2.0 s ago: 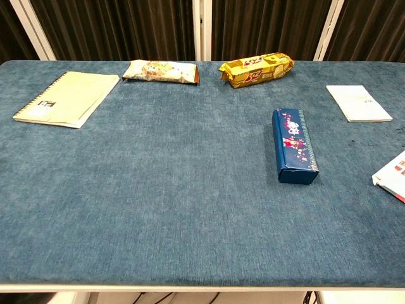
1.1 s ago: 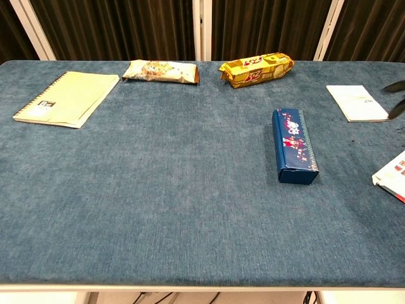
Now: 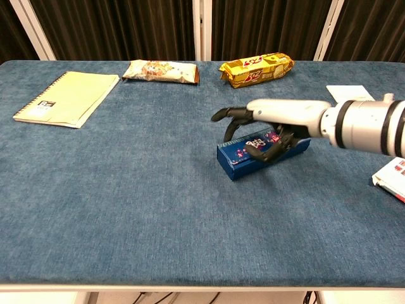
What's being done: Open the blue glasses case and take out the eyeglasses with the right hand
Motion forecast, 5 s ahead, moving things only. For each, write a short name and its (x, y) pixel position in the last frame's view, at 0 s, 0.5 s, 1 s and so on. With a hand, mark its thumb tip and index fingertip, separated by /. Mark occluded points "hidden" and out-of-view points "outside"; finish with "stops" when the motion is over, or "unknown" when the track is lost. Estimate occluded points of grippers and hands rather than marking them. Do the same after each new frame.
blue glasses case: (263, 151) (263, 151) (261, 149) (263, 148) (255, 145) (242, 138) (235, 134) (235, 135) (242, 141) (251, 159) (257, 159)
wire-rimmed eyeglasses: hidden hidden hidden hidden hidden hidden (242, 137) (244, 139) (246, 146) (244, 163) (248, 161)
right robot hand: (246, 148)/(226, 141) (275, 158)/(252, 134) (272, 151)/(252, 133) (275, 147)/(254, 132) (263, 142)/(245, 128) (241, 127)/(225, 109) (236, 110)/(223, 87) (266, 115)/(252, 102) (284, 139)/(268, 137) (250, 160)/(230, 158) (214, 153)/(201, 155)

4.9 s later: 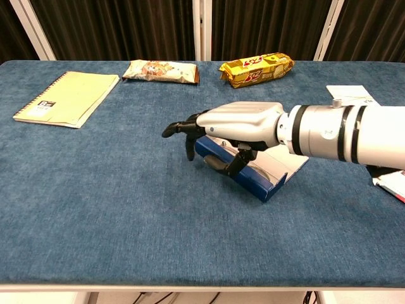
blue glasses case: (251, 159) (279, 161) (290, 162) (268, 160) (246, 151) (241, 147) (241, 148) (241, 137) (242, 123) (240, 127) (237, 131)
wire-rimmed eyeglasses: (244, 163) (263, 155) (270, 151) (251, 146) (234, 135) (232, 129) (232, 130) (230, 121) (236, 119) (240, 148) (240, 156)
right robot hand: (205, 158)/(190, 160) (252, 131)/(242, 135) (269, 136)/(253, 123) (243, 140)/(226, 119) (225, 127)/(215, 113) (236, 120)/(227, 112) (242, 120)/(232, 114) (237, 110)/(229, 104) (236, 97)/(228, 89) (234, 101)/(226, 94) (231, 106)/(221, 83)

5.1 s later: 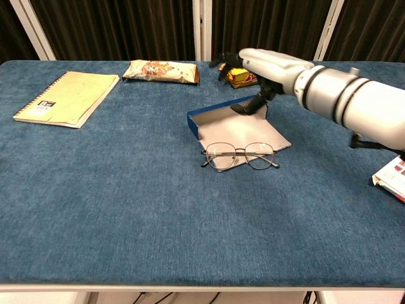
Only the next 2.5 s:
wire-rimmed eyeglasses: (240, 156) (240, 156) (238, 155) (232, 151) (194, 171) (176, 186)
right robot hand: (231, 106)/(220, 80) (247, 153)/(236, 143) (243, 152)/(237, 149) (237, 146)/(234, 146) (209, 156)/(203, 149) (252, 122)/(232, 84)

